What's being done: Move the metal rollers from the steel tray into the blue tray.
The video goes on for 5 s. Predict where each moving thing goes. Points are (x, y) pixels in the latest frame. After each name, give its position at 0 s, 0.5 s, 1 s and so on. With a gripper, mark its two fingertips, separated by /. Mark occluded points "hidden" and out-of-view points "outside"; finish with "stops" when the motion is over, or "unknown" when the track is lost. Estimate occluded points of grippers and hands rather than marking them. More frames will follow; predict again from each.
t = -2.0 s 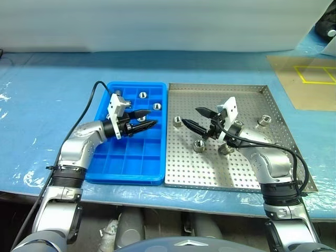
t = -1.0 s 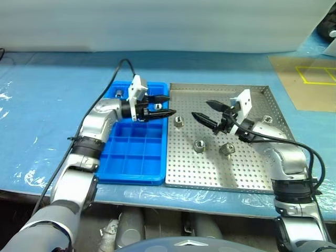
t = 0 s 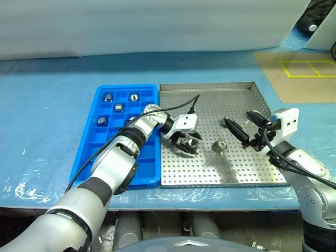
metal roller: (193, 145) (193, 145) (194, 139) (166, 115) (124, 125) (110, 132) (117, 139) (117, 142) hidden (97, 151) (92, 156)
metal roller: (219, 146) (219, 146) (219, 146) (225, 149) (233, 153) hidden hidden (239, 155) (224, 148) (221, 145) (215, 142)
metal roller: hidden (171, 122) hidden (176, 123) (185, 123) hidden hidden (191, 125) (175, 122) (172, 122) hidden
metal roller: (226, 122) (226, 122) (226, 122) (226, 122) hidden (254, 135) (253, 133) hidden hidden (228, 121) (221, 119)
metal roller: hidden hidden hidden hidden (291, 159) (297, 165) (295, 163) (295, 160) hidden hidden hidden
left gripper: (202, 139)/(198, 154) (196, 141)/(195, 155) (200, 137)/(198, 147) (171, 112)/(173, 123) (128, 120)/(131, 131) (111, 126)/(118, 137) (117, 121)/(125, 136) (146, 92)/(153, 107) (183, 95)/(185, 110) (217, 118)/(217, 137) (217, 126)/(218, 144)
right gripper: (246, 112)/(225, 118) (248, 114)/(227, 120) (245, 111)/(223, 118) (207, 98)/(191, 109) (166, 103)/(159, 119) (141, 123)/(141, 144) (151, 116)/(148, 136) (176, 100)/(169, 117) (205, 110)/(191, 124) (233, 104)/(212, 113) (248, 123)/(226, 131)

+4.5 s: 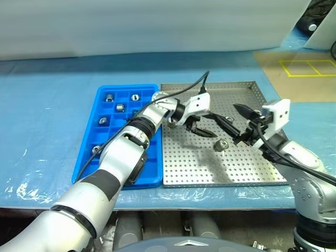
metal roller: (97, 151) (92, 156) (86, 162) (82, 167) (77, 172) hidden (110, 148) hidden hidden (117, 142) (116, 142)
metal roller: (221, 145) (215, 142) (209, 139) (207, 139) (205, 139) (183, 115) (142, 113) (120, 139) (126, 135) (127, 123) (135, 124)
metal roller: (172, 122) hidden hidden hidden (151, 124) (151, 124) (184, 123) hidden (191, 123) stops
metal roller: (228, 121) (221, 119) (214, 116) (208, 114) (203, 113) (203, 113) hidden hidden hidden hidden (252, 131)
metal roller: hidden hidden (254, 132) (248, 129) (243, 126) (242, 126) hidden (299, 163) (295, 161) stops
left gripper: (217, 118)/(217, 137) (217, 126)/(218, 144) (218, 134)/(219, 152) (214, 134)/(216, 148) (212, 136)/(214, 148) (193, 112)/(194, 124) (152, 108)/(154, 121) (130, 132)/(134, 144) (134, 129)/(138, 140) (134, 118)/(138, 127) (141, 118)/(146, 128)
right gripper: (233, 104)/(212, 113) (248, 123)/(226, 131) (264, 142)/(240, 149) (262, 139)/(237, 146) (261, 136)/(236, 143) (235, 117)/(215, 127) (186, 104)/(175, 118) (169, 108)/(160, 123) (173, 110)/(165, 125) (176, 111)/(168, 128) (178, 113)/(169, 128)

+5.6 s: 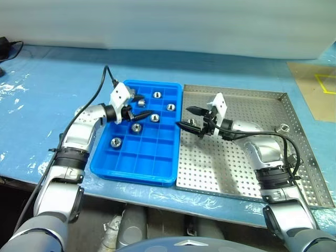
metal roller: (192, 124) (187, 124) (177, 123) (174, 122) (172, 122) (170, 123) (170, 122) (169, 119) (167, 116) (164, 115) (163, 116)
metal roller: hidden hidden (232, 124) (231, 122) (228, 122) (226, 121) (226, 121) (226, 121) (225, 121) stops
metal roller: (294, 161) hidden (277, 146) (274, 144) (271, 142) (267, 141) (267, 141) (267, 141) (267, 140) stops
left gripper: (144, 97)/(153, 112) (171, 82)/(176, 98) (184, 102)/(183, 119) (177, 112)/(175, 127) (175, 117)/(172, 131) (174, 118)/(170, 130) (174, 118)/(170, 129) (173, 115)/(170, 125) (171, 113)/(169, 121) (170, 113)/(166, 119) (174, 114)/(171, 118)
right gripper: (185, 109)/(176, 123) (209, 105)/(194, 117) (224, 118)/(206, 128) (225, 126)/(206, 135) (222, 130)/(202, 139) (222, 131)/(202, 139) (221, 129)/(202, 137) (219, 128)/(200, 137) (218, 128)/(198, 137) stops

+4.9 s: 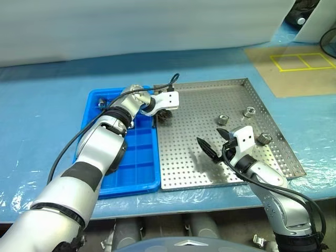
metal roller: hidden hidden hidden hidden hidden hidden hidden hidden hidden (105, 149) (113, 144)
metal roller: hidden hidden (118, 135) hidden hidden hidden hidden hidden hidden (126, 132) (134, 129)
metal roller: (163, 115) (162, 116) (165, 115) (164, 114) (161, 113) (156, 117) (152, 119) (152, 119) (156, 112) (150, 101) (135, 120)
metal roller: (223, 120) (224, 120) (227, 120) (226, 120) (223, 120) (215, 117) (210, 116) (210, 116) (213, 116) hidden hidden
metal roller: (264, 139) (266, 139) (269, 141) (268, 140) (265, 139) (257, 134) (251, 131) (250, 131) (254, 133) (276, 146) (290, 157)
left gripper: (172, 114)/(169, 118) (182, 114)/(180, 117) (174, 104)/(173, 111) (168, 104)/(164, 114) (165, 109)/(159, 117) (160, 113)/(155, 122) (156, 115)/(152, 125) (156, 116)/(153, 125) (163, 109)/(161, 119) (156, 96)/(155, 106) (139, 112)/(141, 123)
right gripper: (216, 129)/(197, 138) (211, 127)/(192, 137) (207, 128)/(189, 137) (206, 131)/(188, 140) (208, 134)/(189, 144) (206, 138)/(187, 147) (207, 135)/(187, 144) (208, 131)/(188, 141) (203, 125)/(184, 136) (187, 103)/(171, 118) (160, 102)/(154, 122)

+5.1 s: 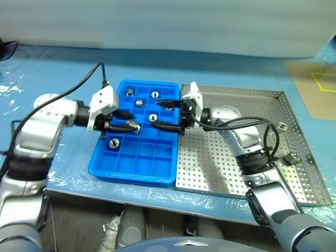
metal roller: (114, 143) (116, 142) hidden hidden hidden hidden hidden hidden (103, 150) (114, 144) (115, 143)
metal roller: (135, 129) (137, 128) hidden hidden hidden hidden hidden (122, 133) (124, 132) (135, 129) (136, 128)
metal roller: (132, 125) (121, 159) (119, 163) (117, 167) (114, 170) (114, 170) (116, 170) (116, 170) (118, 169) (127, 164) (127, 164)
metal roller: hidden (253, 132) (246, 129) (238, 126) (230, 123) (230, 122) (232, 121) (224, 117) (186, 104) (163, 119) (166, 131)
metal roller: (292, 159) (295, 161) (287, 156) (279, 151) (271, 146) hidden hidden hidden hidden (292, 159) (293, 160)
left gripper: (135, 117)/(138, 129) (125, 152)/(128, 163) (143, 140)/(146, 153) (167, 123)/(171, 137) (191, 107)/(195, 122) (188, 109)/(193, 124) (183, 110)/(188, 126) (174, 112)/(178, 128) (149, 111)/(155, 128) (128, 117)/(136, 132) (132, 115)/(140, 130)
right gripper: (154, 103)/(150, 124) (144, 112)/(141, 134) (175, 110)/(167, 128) (213, 108)/(199, 120) (251, 106)/(230, 112) (245, 112)/(228, 117) (237, 116)/(224, 119) (223, 113)/(212, 117) (183, 100)/(175, 108) (158, 114)/(154, 124) (162, 116)/(159, 129)

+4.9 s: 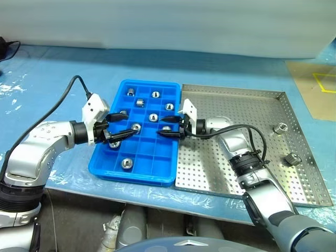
metal roller: (114, 143) (116, 142) hidden hidden hidden hidden (100, 152) (113, 144) (116, 143) (111, 145) (100, 151)
metal roller: (136, 128) (136, 128) (125, 131) hidden hidden hidden (121, 133) (135, 129) (137, 128) (132, 129) (121, 133)
metal roller: (127, 164) (127, 165) (117, 171) (110, 175) (111, 175) (111, 175) (114, 173) (125, 166) (127, 165) (123, 167) (113, 172)
metal roller: (166, 130) (166, 132) (156, 133) (146, 134) (148, 134) (149, 134) (153, 134) (165, 132) hidden hidden (151, 133)
metal roller: (293, 160) (293, 160) (277, 150) (265, 139) (266, 140) (254, 126) (213, 112) (155, 128) (148, 139) (143, 149) (132, 151)
left gripper: (129, 117)/(138, 131) (144, 107)/(150, 123) (186, 109)/(190, 126) (197, 116)/(199, 133) (191, 117)/(193, 134) (177, 115)/(179, 132) (149, 113)/(153, 129) (123, 120)/(130, 135) (122, 120)/(131, 136) (143, 116)/(149, 132) (169, 113)/(173, 129)
right gripper: (160, 119)/(157, 132) (173, 102)/(167, 115) (247, 110)/(231, 118) (275, 134)/(257, 138) (270, 135)/(255, 137) (253, 121)/(242, 125) (209, 107)/(201, 114) (149, 124)/(146, 136) (141, 131)/(140, 146) (180, 124)/(174, 134) (244, 112)/(230, 114)

